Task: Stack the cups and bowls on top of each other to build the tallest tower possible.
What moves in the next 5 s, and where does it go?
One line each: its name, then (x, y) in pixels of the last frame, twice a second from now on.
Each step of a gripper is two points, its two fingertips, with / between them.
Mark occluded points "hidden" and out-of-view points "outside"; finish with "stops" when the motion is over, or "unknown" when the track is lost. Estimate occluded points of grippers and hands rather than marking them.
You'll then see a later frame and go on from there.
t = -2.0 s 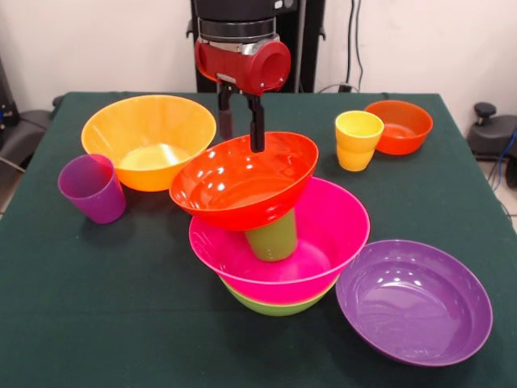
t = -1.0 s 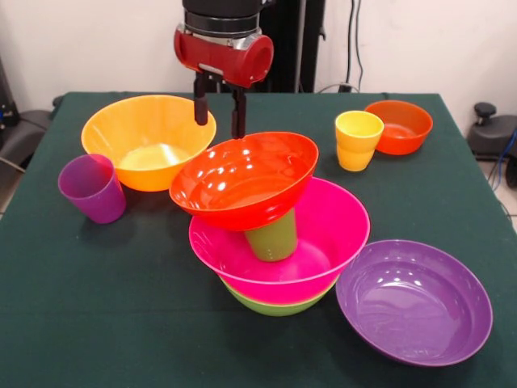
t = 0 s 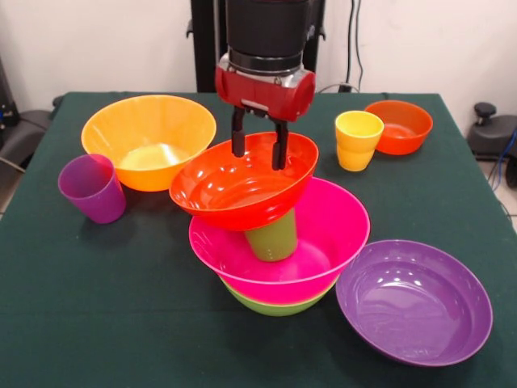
large red-orange bowl: (245, 182) (247, 183) (261, 186) (275, 184) (273, 183) (257, 183) (255, 183) (249, 181) stops
green cup: (270, 229) (270, 230) (274, 235) (279, 235) (279, 234) (274, 234) (273, 234) stops
gripper: (271, 166)/(242, 156) (273, 185)/(245, 175) (283, 200)/(254, 190) (296, 203)/(265, 192) (298, 201)/(268, 190) (303, 197)/(273, 186) (307, 185)/(275, 174) (309, 172)/(276, 162) (311, 167)/(278, 156) (323, 160)/(290, 149) (318, 156)/(284, 145)

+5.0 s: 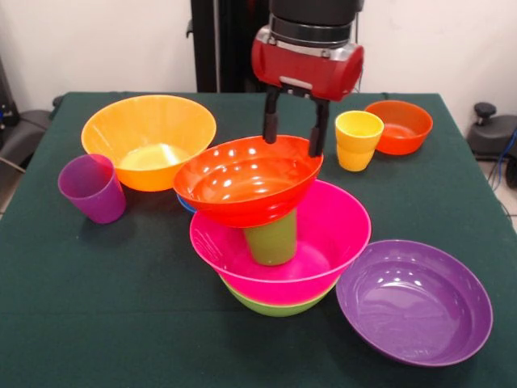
large red-orange bowl: (248, 181) (248, 181) (248, 181) (248, 181) (248, 181) (248, 181) (267, 183) (269, 188) (260, 195) (253, 206) (253, 208)
green cup: (270, 231) (270, 231) (270, 231) (270, 231) (270, 231) (270, 231) (276, 234) (276, 238) (273, 242) hidden hidden
gripper: (306, 154)/(273, 143) (264, 154)/(234, 142) (260, 164)/(231, 152) (272, 186)/(242, 174) (275, 195)/(246, 183) (278, 195)/(249, 184) (304, 200)/(274, 189) (307, 208)/(276, 197) (302, 213)/(271, 201) (297, 219)/(266, 207) (299, 220)/(268, 207)

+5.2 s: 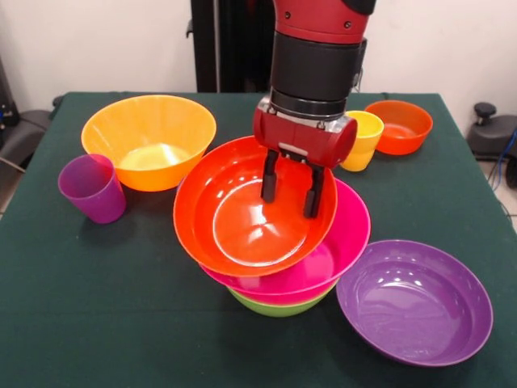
large red-orange bowl: (255, 206) (263, 192) (273, 183) (277, 186) (259, 194) (230, 201) (231, 194) (231, 197) (229, 208) (221, 213) (218, 211)
green cup: hidden (271, 238) (274, 233) (275, 236) (269, 239) (260, 241) (261, 237) (261, 239) (262, 242) hidden hidden
pink bowl: (280, 235) (280, 235) (280, 235) (280, 235) (280, 235) (280, 234) (280, 234) (280, 234) (276, 229) (265, 221) (259, 218)
green bowl: (278, 269) (278, 269) (278, 269) (278, 269) (278, 269) (278, 268) (278, 268) (278, 268) (273, 264) (263, 256) (258, 253)
gripper: (302, 217)/(271, 205) (316, 183)/(286, 172) (331, 166)/(301, 155) (332, 166)/(302, 156) (335, 159)/(304, 149) (349, 125)/(317, 115) (358, 105)/(325, 96) (345, 123)/(314, 113) (283, 166)/(257, 154) (260, 181)/(236, 169) (277, 196)/(252, 184)

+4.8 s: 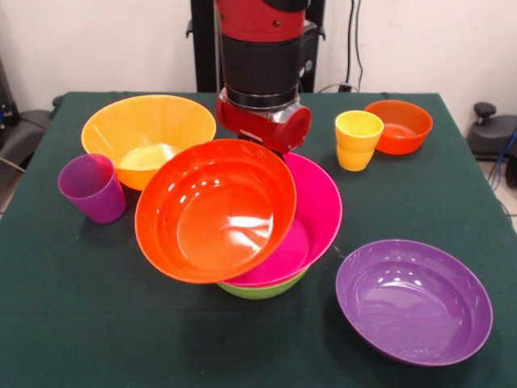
gripper: (269, 192)/(245, 180) (285, 197)/(259, 185) (293, 186)/(266, 174) (346, 116)/(313, 107) (370, 75)/(335, 68) (289, 104)/(261, 94) (269, 125)/(242, 113) (267, 141)/(239, 129) (255, 154)/(225, 141) (242, 190)/(212, 176) (248, 227)/(219, 212)

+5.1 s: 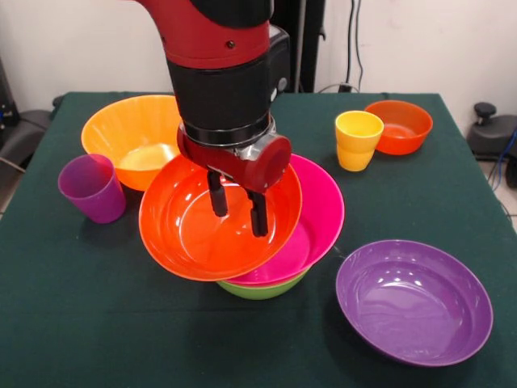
large red-orange bowl: (221, 210) (221, 210) (221, 210) (221, 210) (224, 211) (219, 207) (218, 199) (225, 195) (232, 191) (257, 188) (285, 183)
green cup: hidden hidden hidden hidden hidden hidden (232, 240) (234, 237) (235, 234) (239, 229) (244, 221)
gripper: (250, 229)/(221, 214) (262, 230)/(234, 215) (268, 218)/(240, 203) (273, 199)/(245, 185) (287, 190)/(258, 177) (269, 197)/(241, 184) (254, 198)/(228, 185) (259, 197)/(234, 184) (262, 196)/(236, 184) (287, 194)/(259, 181) (338, 192)/(308, 182)

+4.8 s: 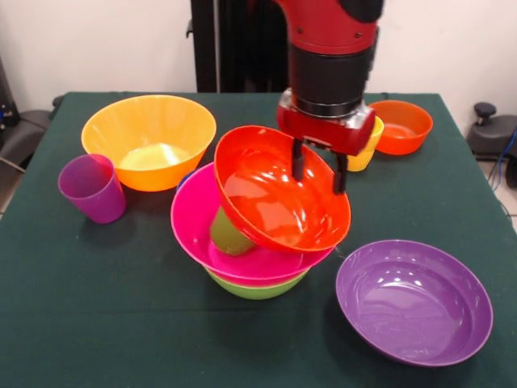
large red-orange bowl: (282, 189) (289, 174) (282, 185) (278, 173) (265, 168) (259, 167) (257, 167) (255, 167) (253, 167) (244, 167) (241, 170)
green cup: (242, 226) (246, 214) (241, 223) (240, 215) (238, 216) (236, 216) (236, 216) (236, 216) (235, 216) (233, 218) (232, 222)
gripper: (325, 193)/(296, 181) (345, 192)/(316, 181) (330, 187)/(301, 176) (304, 176)/(275, 164) (245, 171)/(219, 157) (228, 173)/(203, 159) (227, 172)/(202, 158) (226, 173)/(201, 159) (223, 175)/(198, 161) (216, 185)/(191, 170) (212, 194)/(187, 179)

